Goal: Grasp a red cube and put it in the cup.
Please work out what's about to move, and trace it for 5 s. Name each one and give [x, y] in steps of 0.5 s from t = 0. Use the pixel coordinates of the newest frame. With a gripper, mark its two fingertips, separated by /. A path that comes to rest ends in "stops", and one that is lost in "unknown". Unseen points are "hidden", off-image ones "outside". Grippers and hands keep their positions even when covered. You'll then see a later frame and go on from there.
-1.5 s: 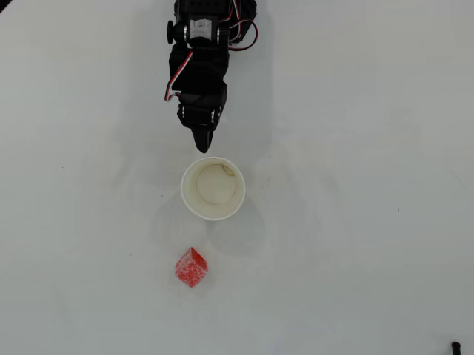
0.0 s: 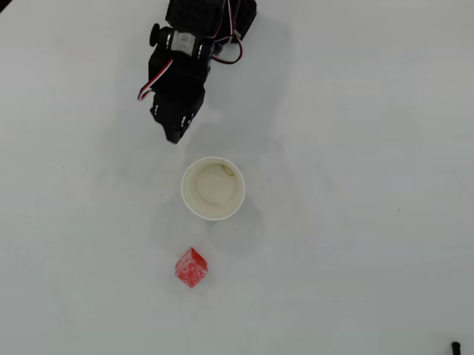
gripper: [178, 138]/[178, 138] [153, 161]/[153, 161] [120, 203]/[120, 203] [115, 239]/[115, 239] [145, 256]/[145, 256] [157, 259]/[157, 259] [166, 261]/[166, 261] [179, 240]/[179, 240] [184, 248]/[184, 248] [196, 254]/[196, 254] [196, 250]/[196, 250]

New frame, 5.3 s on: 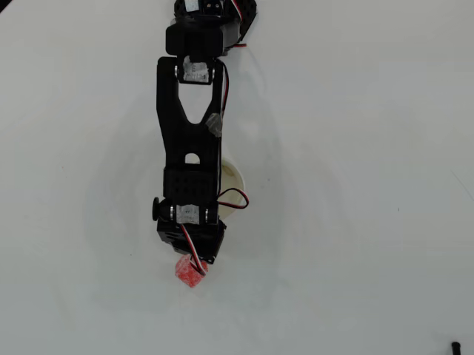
gripper: [196, 255]/[196, 255] [200, 256]/[206, 258] [194, 256]/[218, 265] [187, 260]/[228, 275] [180, 263]/[223, 279] [181, 271]/[225, 286] [177, 267]/[219, 283] [176, 258]/[218, 274] [173, 259]/[214, 276] [171, 263]/[215, 273] [171, 264]/[205, 272]

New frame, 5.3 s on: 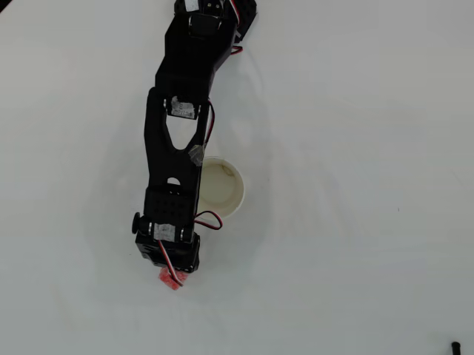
red cube: [175, 272] [172, 274] [170, 276] [170, 276] [171, 276] [174, 279] [172, 279] [169, 275] [180, 265] [195, 250] [201, 236]
gripper: [172, 264]/[187, 268] [167, 266]/[186, 271] [162, 264]/[192, 272] [160, 272]/[197, 281] [165, 268]/[202, 277] [162, 282]/[200, 290] [162, 283]/[177, 286] [164, 281]/[178, 284] [172, 273]/[187, 277] [189, 255]/[205, 258] [197, 247]/[214, 249]

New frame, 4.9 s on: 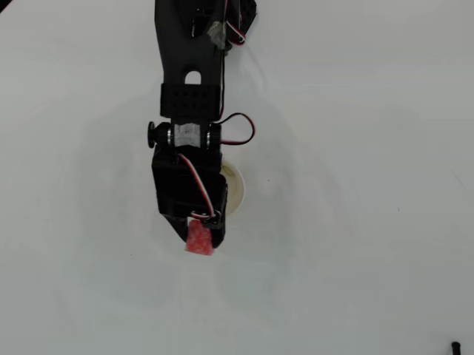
red cube: [200, 237] [206, 231] [206, 219] [205, 207] [205, 195] [219, 188] stops
gripper: [194, 246]/[210, 249] [200, 239]/[217, 241] [211, 217]/[229, 218] [210, 208]/[227, 210] [198, 205]/[215, 207] [195, 204]/[230, 209] [184, 200]/[217, 208] [160, 186]/[163, 188] [164, 166]/[164, 166] [172, 155]/[172, 155] [184, 140]/[184, 140]

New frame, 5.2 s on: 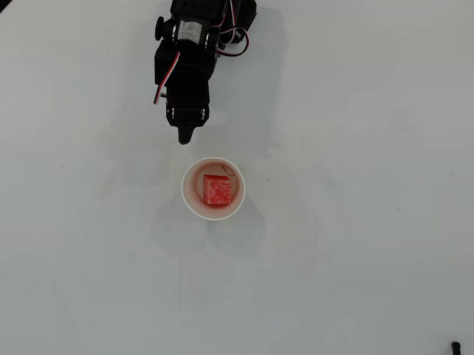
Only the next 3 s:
gripper: [185, 139]/[185, 139] [190, 135]/[190, 135] [208, 137]/[208, 137] [212, 137]/[212, 137] [211, 140]/[211, 140] [211, 147]/[211, 147] [212, 146]/[212, 146]

